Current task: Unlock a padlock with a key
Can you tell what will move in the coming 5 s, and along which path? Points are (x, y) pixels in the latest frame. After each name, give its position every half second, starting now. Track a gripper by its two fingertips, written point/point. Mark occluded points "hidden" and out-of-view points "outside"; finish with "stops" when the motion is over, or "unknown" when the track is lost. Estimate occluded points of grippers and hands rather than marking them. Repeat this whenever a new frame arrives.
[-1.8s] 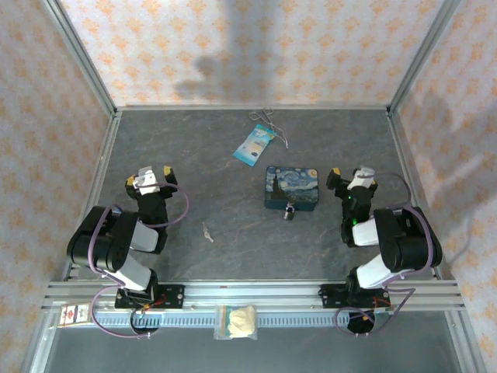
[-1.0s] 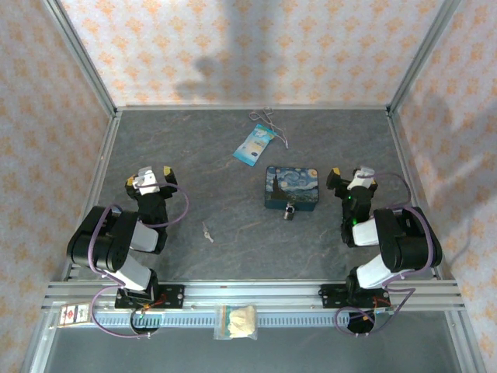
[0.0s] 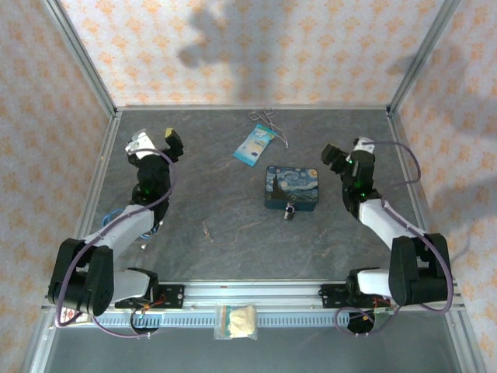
Starry Night tin box: (291, 188) (274, 187) (256, 187) (249, 186) stops
small black padlock: (289, 213) (274, 212) (260, 210) (254, 210) stops
small silver keys: (207, 232) (207, 232) (207, 232) (207, 232) (207, 232) hidden hidden (231, 186) hidden hidden hidden
robot's left gripper: (146, 136)/(173, 126) (174, 158)/(195, 147) (173, 163)/(191, 151) (192, 195)/(208, 189) (210, 227)/(216, 226) (225, 228)/(225, 228) (218, 192)/(218, 192) (243, 166)/(243, 166) (255, 174)/(255, 174) (256, 174)/(258, 174) (237, 160)/(255, 159)
robot's right gripper: (324, 148)/(346, 151) (290, 183)/(304, 182) (260, 180)/(271, 177) (255, 177)/(271, 171) (262, 175)/(280, 170) (264, 176)/(282, 172) (255, 186)/(267, 181) (236, 192)/(242, 183) (243, 188)/(251, 179) (244, 186)/(245, 186) (272, 178)/(272, 178)

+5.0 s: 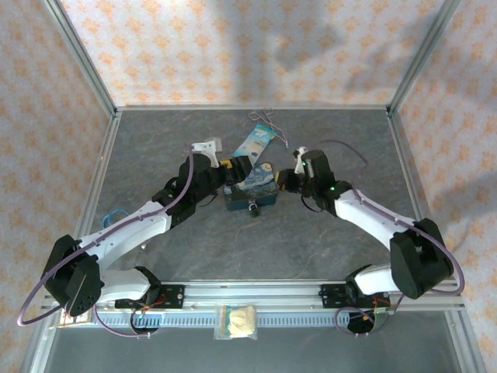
robot's left gripper: (237, 160)/(255, 158) (223, 165)/(241, 161) (216, 164)/(235, 159) (216, 163)/(235, 158) (217, 160)/(236, 155) (213, 159)/(232, 154) (213, 159)/(232, 154) (222, 165)/(238, 162) (260, 179)/(269, 179) (273, 167)/(280, 166) (281, 162)/(283, 162)
robot's right gripper: (273, 179)/(273, 179) (297, 211)/(297, 211) (290, 189)/(303, 192) (290, 207)/(300, 207) (287, 218)/(297, 217) (289, 214)/(298, 213) (292, 208)/(292, 208) (292, 198)/(292, 198) (287, 167)/(287, 167) (277, 162)/(277, 162) (277, 160)/(277, 160)

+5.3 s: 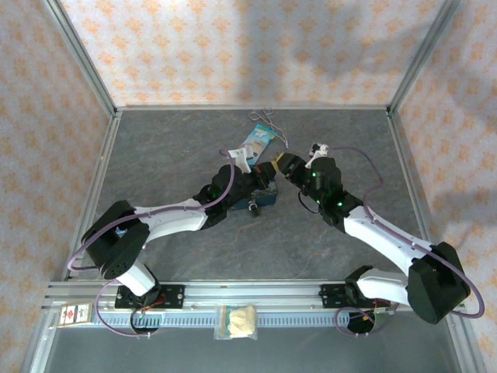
small silver keys: (276, 159) (257, 163) (259, 169) (254, 164) (250, 159) (247, 154) (250, 152) (252, 152) (253, 155) (251, 155) (245, 151)
robot's left gripper: (281, 163)/(281, 163) (261, 160)/(261, 160) (262, 169)/(262, 169) (263, 172)/(263, 172) (238, 148)/(249, 150) (241, 152)/(247, 148) (246, 152)/(251, 144) (255, 155)/(258, 146) (257, 153)/(258, 148) (258, 152)/(258, 152) (248, 144)/(248, 144)
robot's right gripper: (274, 159)/(281, 162) (273, 157)/(282, 154) (263, 174)/(265, 170) (261, 176)/(261, 176) (261, 176)/(261, 176) (255, 170)/(255, 170) (260, 159)/(260, 159) (255, 162)/(255, 161) (251, 163)/(251, 163) (251, 163)/(251, 163) (253, 166)/(265, 154)

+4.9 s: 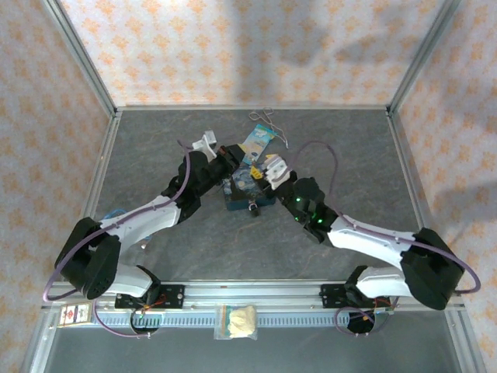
small silver keys: (248, 154) (245, 151) (245, 151) (245, 151) (245, 152) (246, 154) (248, 157) (250, 161) (249, 166) stops
robot's left gripper: (251, 146)/(251, 146) (246, 141)/(246, 141) (245, 145)/(245, 145) (244, 147)/(244, 147) (245, 147)/(245, 147) (248, 148)/(248, 148) (248, 148)/(248, 148) (222, 140)/(233, 142) (246, 156)/(250, 159) stops
robot's right gripper: (249, 170)/(260, 158) (254, 154)/(263, 144) (246, 159)/(247, 154) (249, 162)/(250, 156) (248, 163)/(248, 158) (245, 164)/(245, 161) (245, 162)/(245, 162) (251, 164)/(251, 164) (250, 171)/(250, 171) (246, 168)/(246, 168) (247, 169)/(250, 161)

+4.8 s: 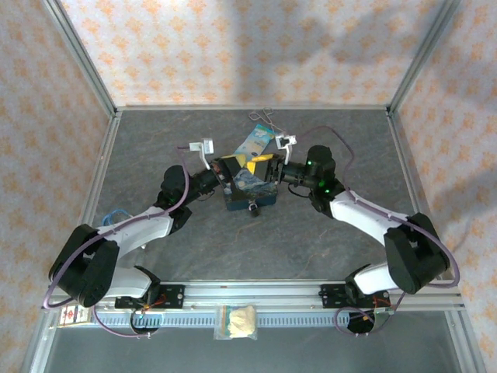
Starry Night tin box: (249, 186) (249, 186) (249, 186) (249, 186) (249, 186) (249, 186) (247, 186) (237, 187) (225, 188) (216, 188) (216, 185)
small black padlock: (254, 210) (254, 210) (254, 210) (254, 210) (254, 210) (254, 210) (253, 210) (245, 210) (236, 210) (229, 211) hidden
robot's left gripper: (248, 158)/(248, 158) (248, 157)/(248, 157) (249, 157)/(249, 157) (249, 157)/(249, 157) (235, 148)/(241, 150) (217, 167)/(232, 162) (201, 177)/(216, 171) (194, 187)/(208, 179) (215, 219)/(228, 212) (222, 215)/(234, 209) (231, 207)/(239, 204)
robot's right gripper: (246, 170)/(249, 163) (245, 170)/(247, 164) (244, 172)/(244, 168) (243, 171)/(243, 171) (246, 171)/(246, 171) (273, 162)/(273, 162) (277, 181)/(277, 181) (242, 175)/(242, 175) (247, 166)/(248, 166) (263, 171)/(263, 171) (267, 171)/(267, 171)

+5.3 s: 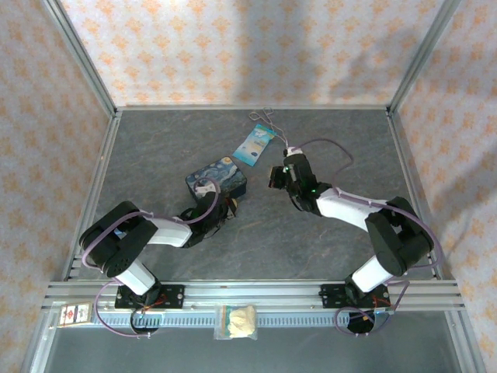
Starry Night tin box: (217, 182) (216, 175) (220, 175) (225, 176) (226, 177) (225, 177) (223, 176) stops
small black padlock: (233, 204) (228, 187) (228, 184) stops
small silver keys: hidden (259, 187) (250, 191) (241, 195) (240, 195) (239, 195) (237, 194) stops
robot's left gripper: (239, 202)/(239, 202) (232, 187)/(232, 187) (237, 185)/(237, 185) stops
robot's right gripper: (269, 172)/(269, 172) (259, 193)/(259, 193) (245, 202)/(245, 202) (239, 201)/(239, 201) (240, 202)/(240, 202) (237, 200)/(237, 200) (237, 200)/(237, 200) (238, 198)/(238, 198) stops

